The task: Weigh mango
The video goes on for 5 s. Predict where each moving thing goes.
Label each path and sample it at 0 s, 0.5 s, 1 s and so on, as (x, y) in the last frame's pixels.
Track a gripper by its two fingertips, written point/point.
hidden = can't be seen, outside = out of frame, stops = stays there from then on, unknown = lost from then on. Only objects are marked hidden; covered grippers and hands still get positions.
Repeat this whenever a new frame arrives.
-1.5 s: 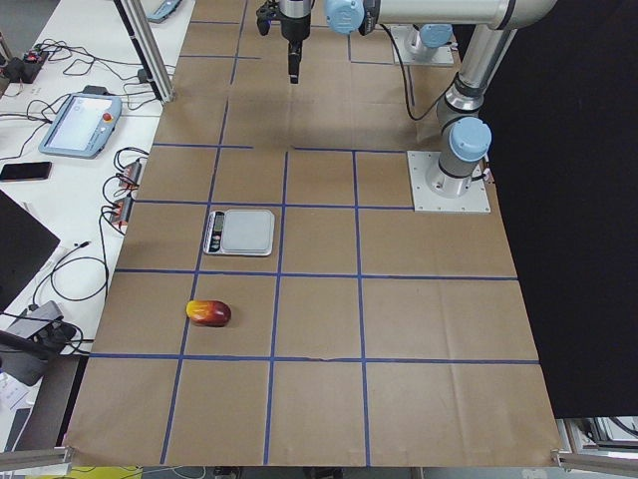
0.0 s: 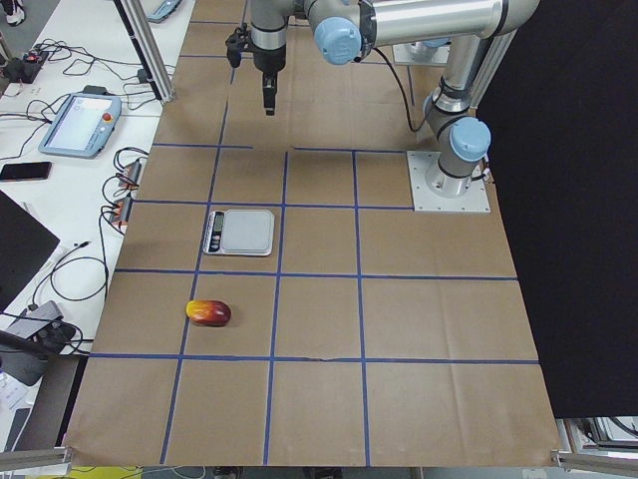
red and yellow mango: (208, 313) (208, 313) (208, 313) (208, 313) (208, 313) (208, 313) (208, 313) (217, 292) (232, 258) (246, 223) (246, 220)
black robot gripper: (270, 115)/(270, 110) (238, 182)/(239, 172) (206, 248)/(208, 235) (182, 305)/(185, 287) (190, 326)/(194, 304) (196, 328)/(200, 305) (201, 331)/(205, 307) (213, 311)/(216, 286) (229, 277)/(230, 252) (246, 242)/(244, 218) (247, 238)/(245, 215)

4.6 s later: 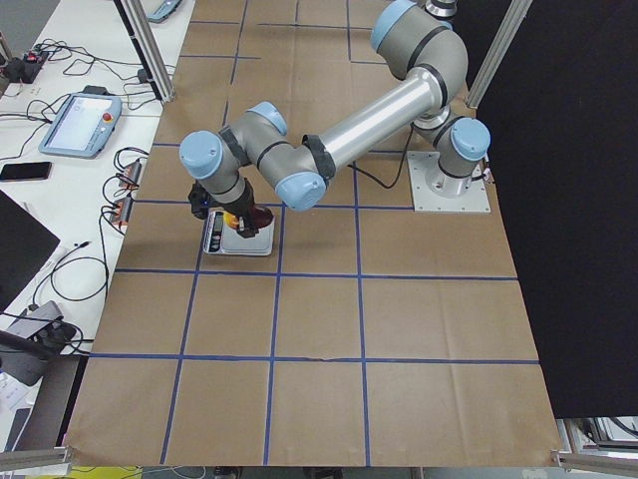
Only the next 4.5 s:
red and yellow mango: (248, 218) (246, 221) (243, 224) (242, 227) stops
black robot gripper: (248, 237)/(246, 213) (246, 238)/(245, 215) (244, 239)/(244, 217) (247, 223)/(247, 203) (254, 190)/(253, 173) (263, 155)/(262, 140) (278, 117)/(276, 103) (290, 89)/(287, 77) (294, 84)/(293, 72) (296, 85)/(296, 75)

